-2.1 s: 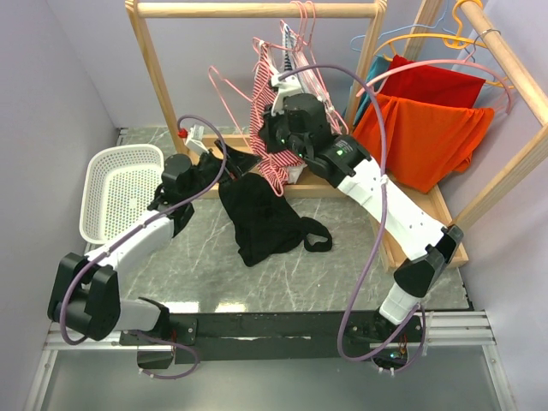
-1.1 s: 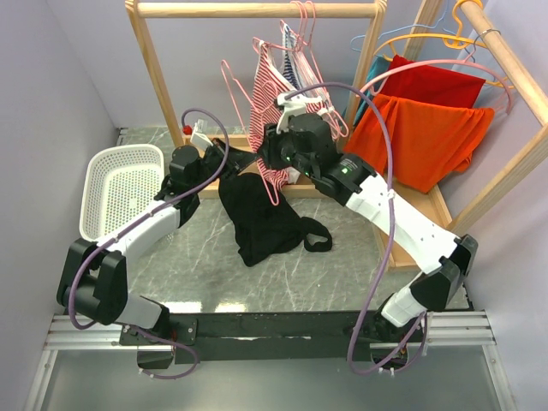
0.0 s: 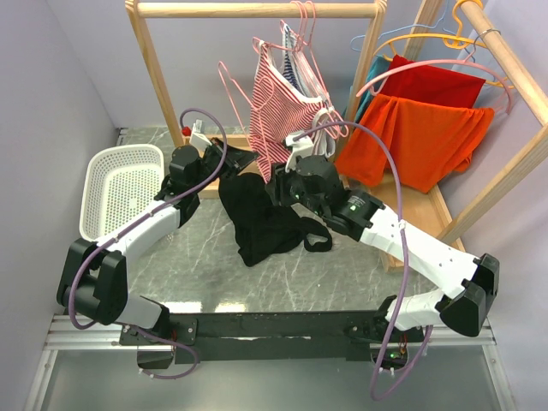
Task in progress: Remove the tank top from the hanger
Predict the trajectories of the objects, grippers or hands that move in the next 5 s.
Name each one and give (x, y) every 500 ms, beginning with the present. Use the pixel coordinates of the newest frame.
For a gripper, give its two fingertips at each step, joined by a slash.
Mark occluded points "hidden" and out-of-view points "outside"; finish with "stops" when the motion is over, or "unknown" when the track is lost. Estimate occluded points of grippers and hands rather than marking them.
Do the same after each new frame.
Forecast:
pink wire hanger: (252, 130) (252, 130) (247, 115) (238, 77) (243, 53) (253, 57) (260, 71) (262, 77) stops
robot's left gripper: (258, 154)/(258, 154) (257, 155)/(258, 154) (241, 163)/(257, 152) (207, 174)/(229, 167) (205, 179)/(229, 174) (207, 184)/(231, 178) (210, 186)/(234, 181) (215, 196)/(239, 190) (245, 220)/(271, 220) (251, 216)/(277, 219) (261, 219)/(264, 219)
robot's right gripper: (266, 186)/(277, 182) (274, 188)/(274, 188) (269, 170)/(269, 170) (263, 142)/(263, 142) (265, 117)/(265, 117) (276, 114)/(276, 114) (274, 127)/(281, 125) (286, 138)/(311, 131) (308, 160)/(334, 154) (315, 172)/(342, 167) (316, 175)/(342, 171)

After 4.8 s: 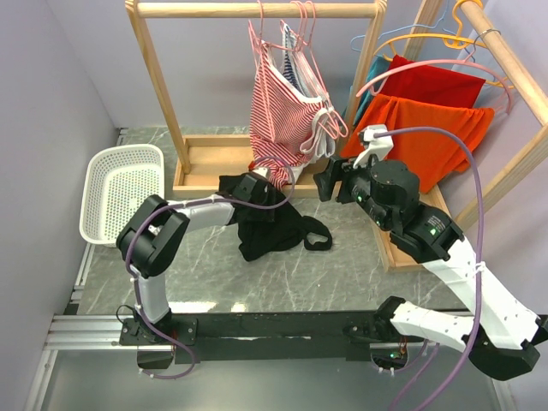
black tank top: (270, 218) (249, 210) (219, 195) (172, 175) (124, 160) (131, 177) (135, 193) stops
robot's left gripper: (258, 215)/(273, 216) (254, 209)/(254, 209) (221, 179)/(221, 179) (164, 140)/(164, 140) (102, 128)/(102, 128) (120, 155)/(120, 155) (120, 170)/(143, 152) (163, 158)/(188, 149) (195, 179)/(219, 173) (198, 182)/(222, 176) (199, 184)/(223, 178)
robot's right gripper: (315, 175)/(342, 170) (314, 179)/(341, 175) (317, 181)/(344, 178) (316, 188)/(343, 185) (315, 189)/(342, 185) (315, 189)/(342, 185) (315, 186)/(342, 182) (316, 124)/(331, 122) (297, 112)/(311, 109) (300, 105)/(315, 101) (300, 111)/(311, 108)

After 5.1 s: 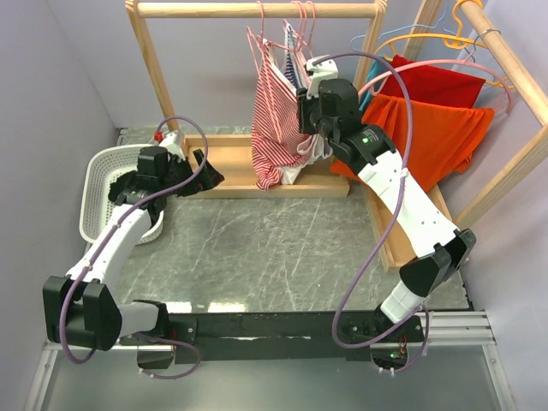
robot's right gripper: (299, 114)/(309, 111) (298, 109)/(315, 104) (307, 110)/(323, 106) (305, 116)/(322, 112) (307, 116)/(324, 112) (307, 112)/(325, 108) (309, 110)/(328, 106) (307, 112)/(323, 108) (303, 115)/(312, 112) (300, 112)/(300, 112) (309, 105)/(309, 105)

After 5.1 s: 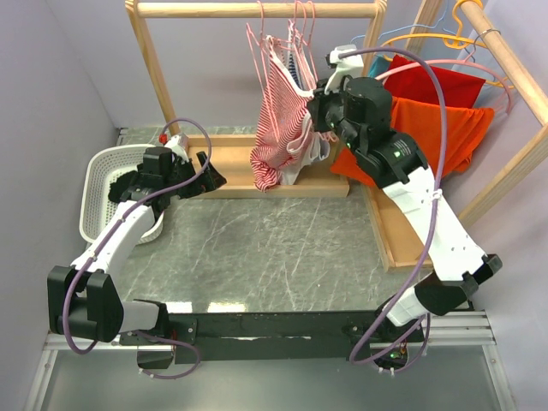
red-and-white striped tank top: (282, 121) (283, 125) (295, 142) (293, 144) (287, 138) (287, 132) (280, 123) (276, 122) (273, 121) (268, 117) (263, 115)
pink wire hanger: (299, 77) (301, 85) (318, 115) (315, 125) (304, 113) (300, 100) (287, 90) (284, 85) (282, 80) (277, 75) (276, 74)
robot's right gripper: (310, 103)/(310, 103) (309, 118)/(309, 118) (336, 157)/(336, 157) (330, 173)/(330, 173) (314, 152)/(314, 152) (315, 127)/(315, 127) (301, 123)/(301, 123) (301, 122)/(301, 122) (305, 109)/(305, 109) (294, 108)/(294, 108) (293, 109)/(293, 109)

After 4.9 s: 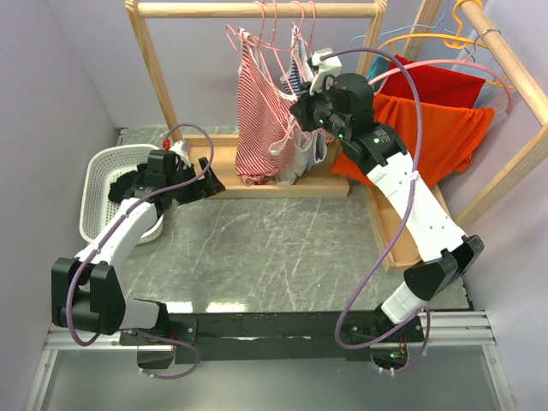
red-and-white striped tank top: (264, 116) (260, 111) (267, 121) (266, 121) (265, 120) (262, 116) (258, 117) (258, 120) (257, 130) (265, 140) (271, 149)
pink wire hanger: (275, 74) (282, 78) (294, 92) (287, 90) (282, 87) (280, 80) (273, 78) (269, 84) (256, 97) (276, 114) (278, 129)
white tank top: (293, 125) (290, 125) (292, 125) (291, 125) (291, 125) (289, 125) (287, 125) (284, 125) (282, 125) (286, 125) (292, 122)
robot's right gripper: (293, 108)/(293, 108) (296, 121)/(297, 121) (304, 127)/(304, 127) (294, 116)/(294, 116) (294, 114)/(294, 114) (292, 98)/(292, 98) (280, 97)/(280, 97) (276, 101)/(276, 101) (271, 122)/(271, 122) (292, 136)/(292, 136) (299, 168)/(299, 168)

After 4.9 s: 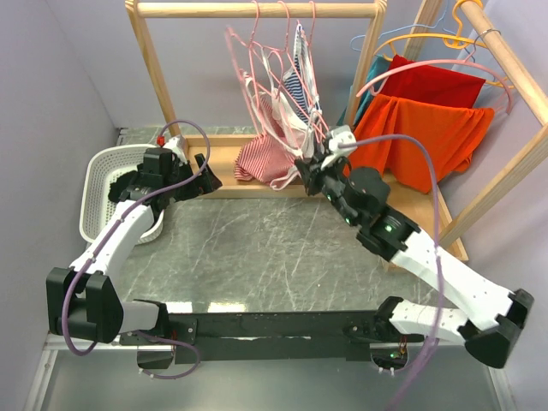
red-and-white striped tank top: (270, 144) (274, 165) (277, 185) (270, 196) (265, 195) (266, 190) (266, 192) (264, 192) stops
pink wire hanger: (276, 121) (283, 155) (289, 188) (271, 200) (261, 193) (262, 181) (260, 183) (259, 183) (259, 186) (264, 188) (265, 188)
robot's left gripper: (196, 191)/(221, 184) (197, 190)/(221, 182) (199, 177)/(222, 170) (205, 173)/(227, 167) (202, 177)/(224, 171) (206, 175)/(227, 169) (215, 166)/(235, 161) (220, 162)/(221, 162) (211, 151)/(211, 151) (217, 161)/(217, 161) (215, 174)/(215, 173)
robot's right gripper: (298, 159)/(298, 159) (310, 191)/(310, 191) (315, 217)/(315, 217) (302, 232)/(302, 232) (293, 222)/(293, 222) (293, 215)/(293, 215) (289, 216)/(289, 216) (289, 216)/(289, 216) (292, 220)/(292, 220) (297, 222)/(297, 222) (298, 221)/(298, 221)

